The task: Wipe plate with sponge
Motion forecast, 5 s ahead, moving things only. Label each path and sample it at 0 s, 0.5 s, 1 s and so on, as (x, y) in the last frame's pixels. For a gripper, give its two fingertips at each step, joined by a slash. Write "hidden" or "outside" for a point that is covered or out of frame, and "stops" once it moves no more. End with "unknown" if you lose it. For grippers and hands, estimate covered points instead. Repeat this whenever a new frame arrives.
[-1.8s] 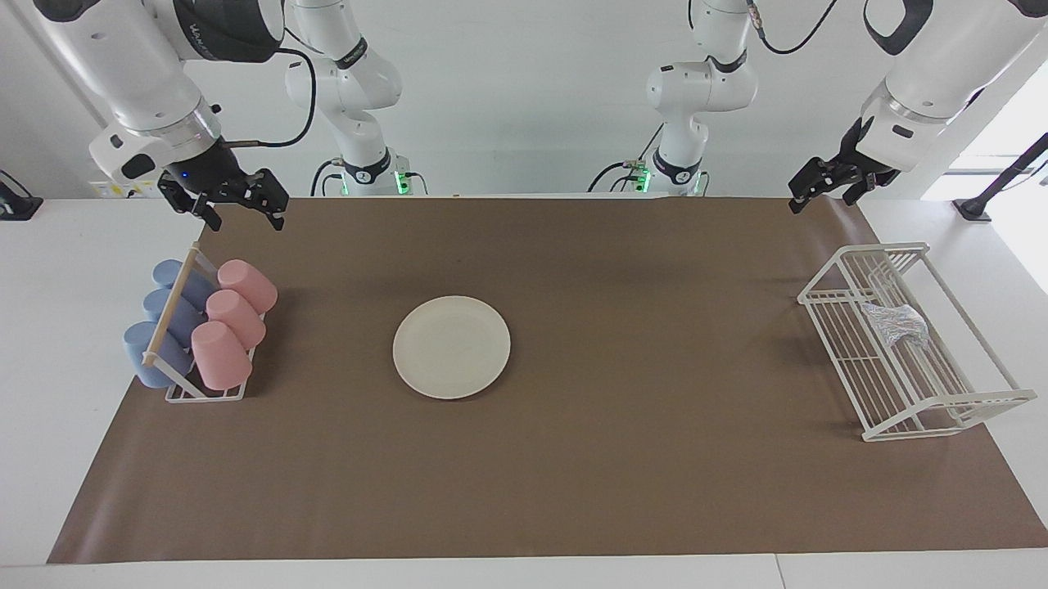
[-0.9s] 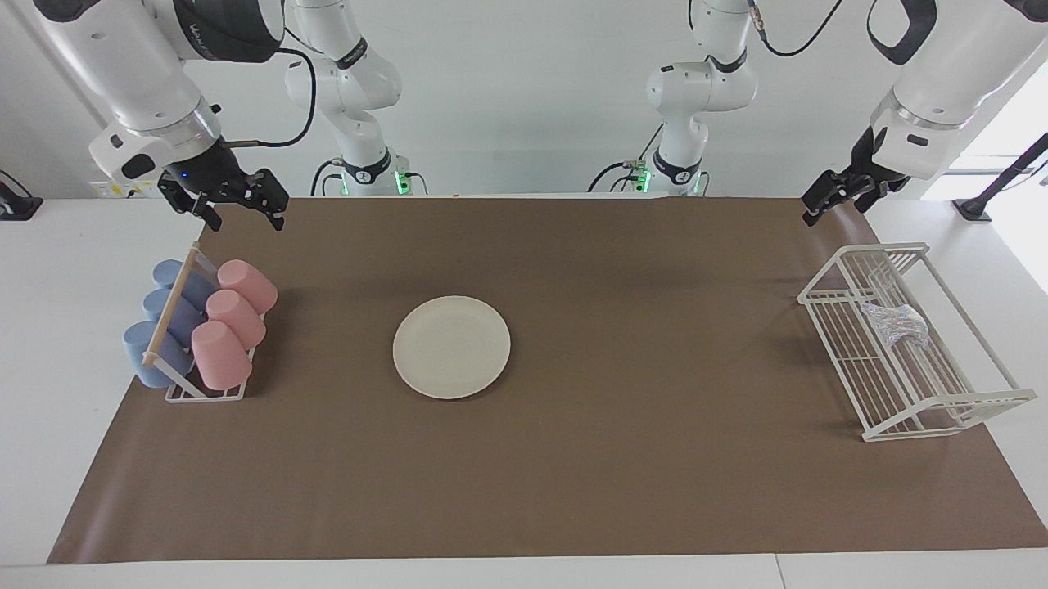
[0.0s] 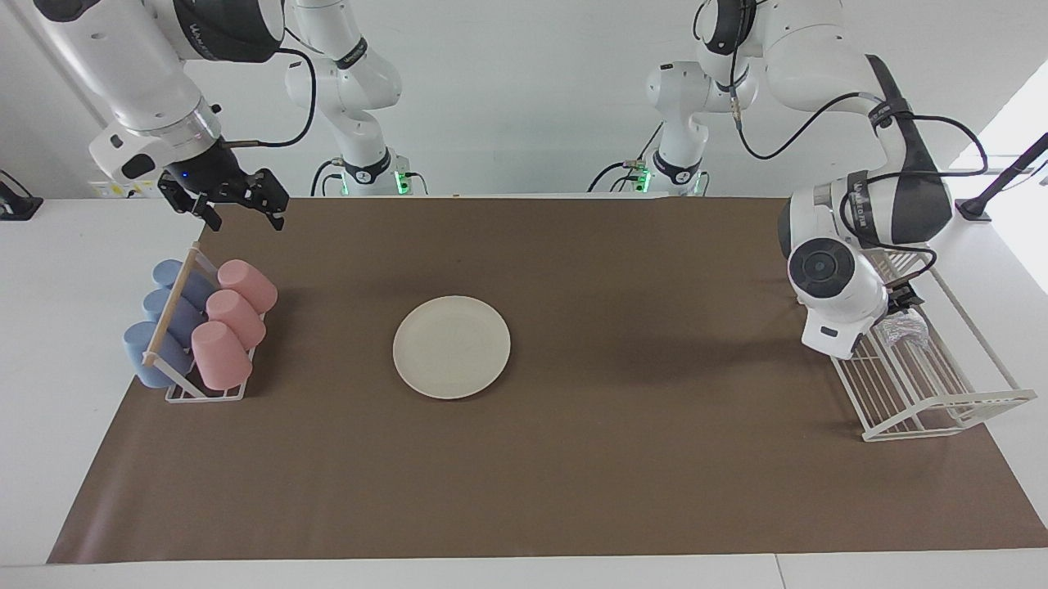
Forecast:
silver mesh sponge: (896, 324) (896, 324) (896, 324) hidden (766, 247) (729, 220) (665, 202) (582, 180) (547, 165) stops
robot's left gripper: (848, 330)/(904, 309) (866, 344)/(922, 323) (885, 339)/(907, 331) (887, 332)/(890, 331) (809, 281)/(812, 280) (759, 217)/(760, 217) (689, 210)/(690, 211) (589, 187)/(590, 189) (562, 172)/(563, 174) stops
robot's right gripper: (220, 226)/(278, 226) (220, 226)/(278, 226) (220, 226)/(278, 226) (220, 226)/(278, 226) (220, 226)/(278, 226) (225, 221)/(280, 227) (290, 199)/(334, 219) (408, 163)/(436, 197) (500, 139)/(513, 175) (541, 143)/(551, 176) (541, 147)/(550, 178)

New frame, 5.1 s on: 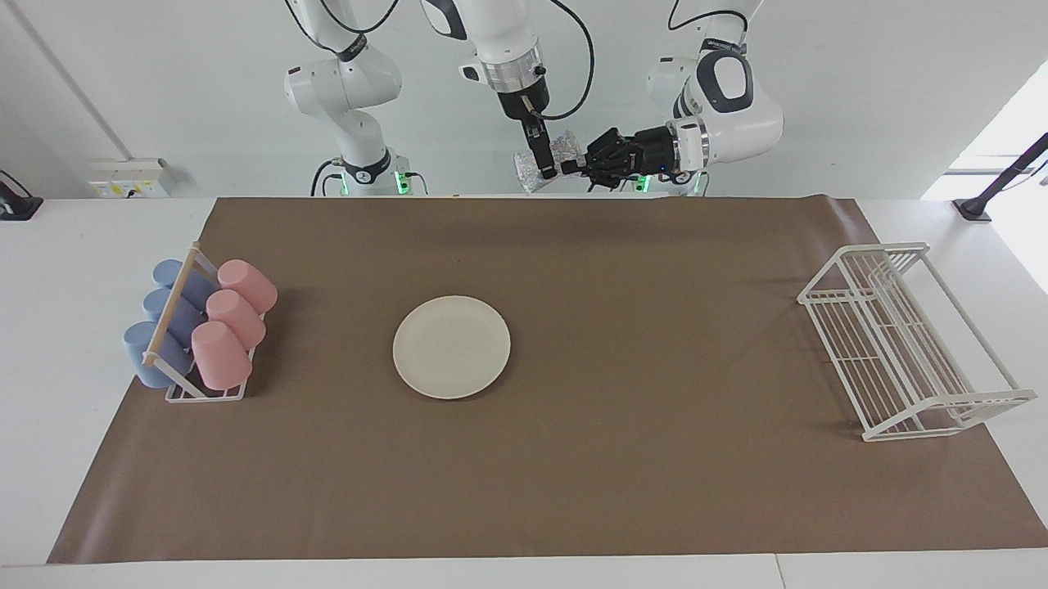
silver mesh sponge: (547, 164) (549, 162) (548, 162) (519, 213) (495, 278) (477, 316) (453, 332) (450, 336) (477, 329) (447, 342) (473, 331)
robot's left gripper: (564, 169)/(565, 171) (562, 166)/(563, 168) (562, 161)/(563, 168) (571, 149)/(573, 181) (591, 175)/(602, 201) (616, 206)/(639, 227) (652, 229)/(686, 241) (661, 237)/(697, 244) stops
robot's right gripper: (541, 148)/(550, 179) (545, 164)/(548, 176) (546, 169)/(547, 172) (533, 190)/(535, 193) (494, 293)/(495, 296) (479, 324)/(480, 326) (435, 346)/(437, 348) (450, 343)/(452, 345) (472, 339)/(474, 341) (436, 354)/(439, 356) (473, 339)/(475, 342)

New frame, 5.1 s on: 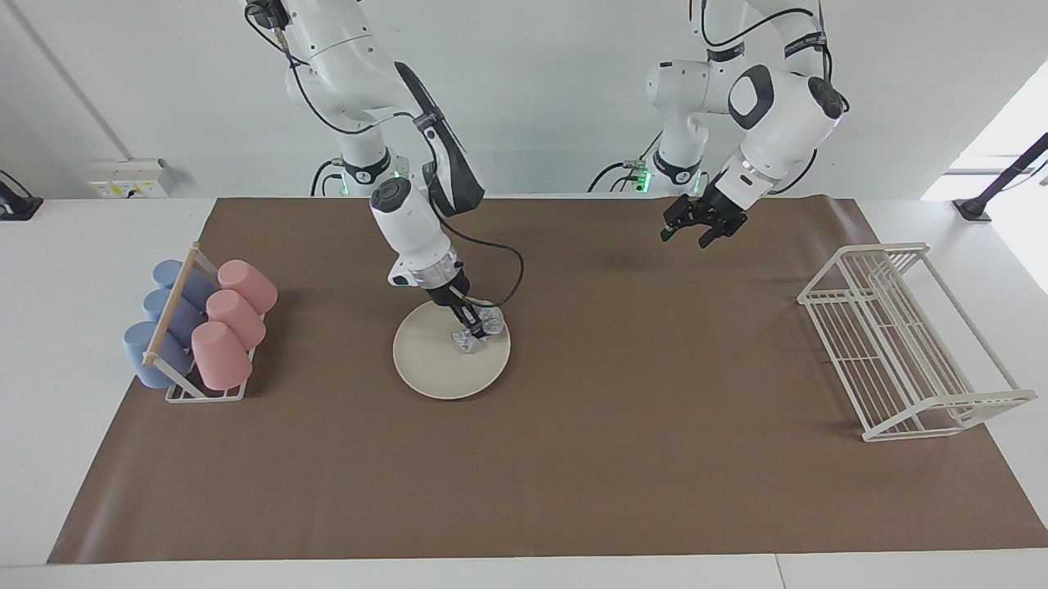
silver mesh sponge: (478, 329) (486, 304) (496, 212) (524, 161) (526, 162) (526, 162) (526, 162) (526, 162) (523, 163) (538, 180) (579, 207)
robot's left gripper: (665, 239)/(700, 245) (668, 240)/(702, 246) (649, 226)/(671, 236) (618, 179)/(625, 199) (559, 149)/(568, 175) (548, 147)/(558, 171) (544, 149)/(553, 169) (545, 161)/(546, 162) (544, 160)/(545, 161) (553, 168)/(554, 170) (592, 202)/(594, 203)
robot's right gripper: (475, 338)/(477, 341) (483, 316)/(484, 318) (493, 208)/(494, 211) (524, 169)/(525, 173) (523, 172)/(525, 175) (523, 172)/(525, 175) (523, 172)/(525, 175) (523, 172)/(524, 175) (515, 168)/(521, 177) (443, 168)/(481, 193) (348, 191)/(398, 204)

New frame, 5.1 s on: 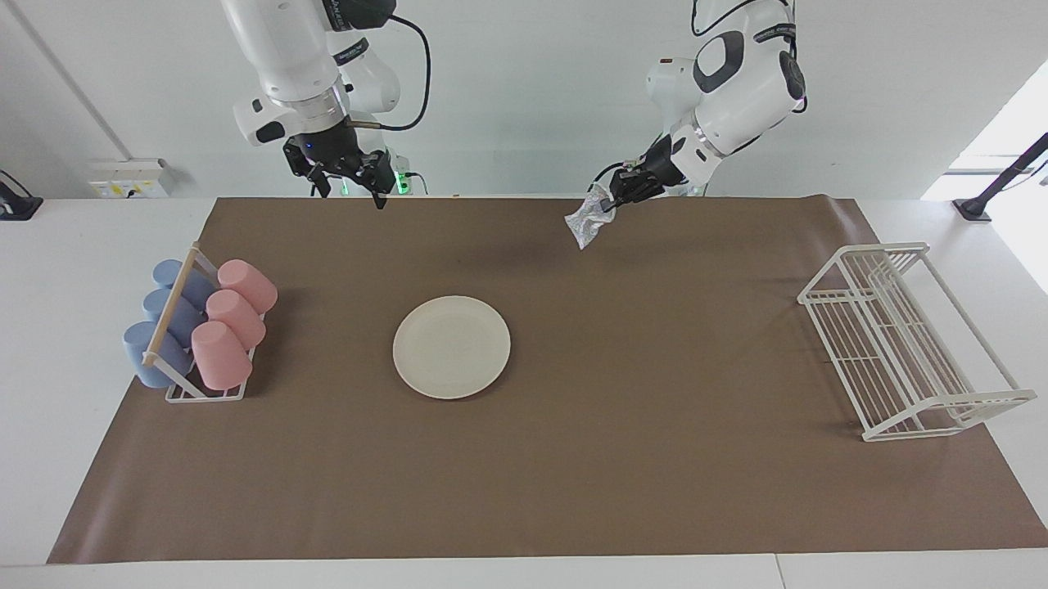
silver mesh sponge: (591, 214) (649, 225) (725, 220) (804, 228) (880, 263) (918, 303) (900, 317) (891, 317) stops
robot's left gripper: (603, 208)/(604, 208) (655, 218)/(657, 218) (727, 202)/(730, 201) (790, 213)/(793, 212) (875, 250)/(878, 247) (900, 301)/(903, 299) (882, 313)/(885, 311) (872, 314)/(876, 311) (852, 328)/(890, 297) (841, 327)/(885, 294) (829, 271)/(880, 242)
robot's right gripper: (331, 194)/(383, 206) (268, 213)/(324, 214) (238, 232)/(298, 229) (226, 224)/(284, 222) stops

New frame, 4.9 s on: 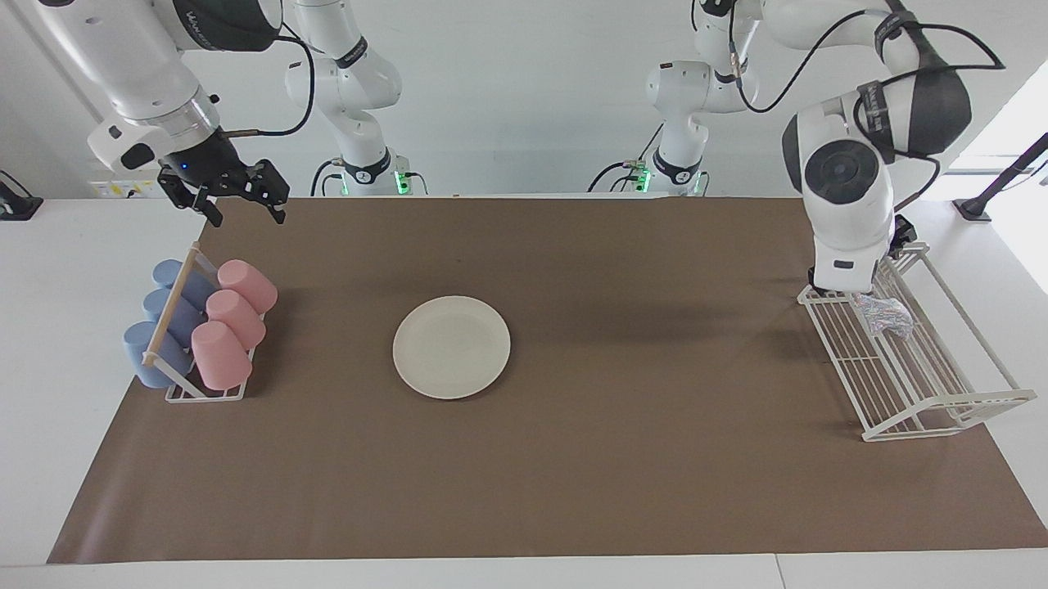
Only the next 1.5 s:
robot's left gripper: (840, 286)/(892, 255) (817, 221)/(867, 205) (783, 215)/(831, 205) (794, 213)/(842, 204)

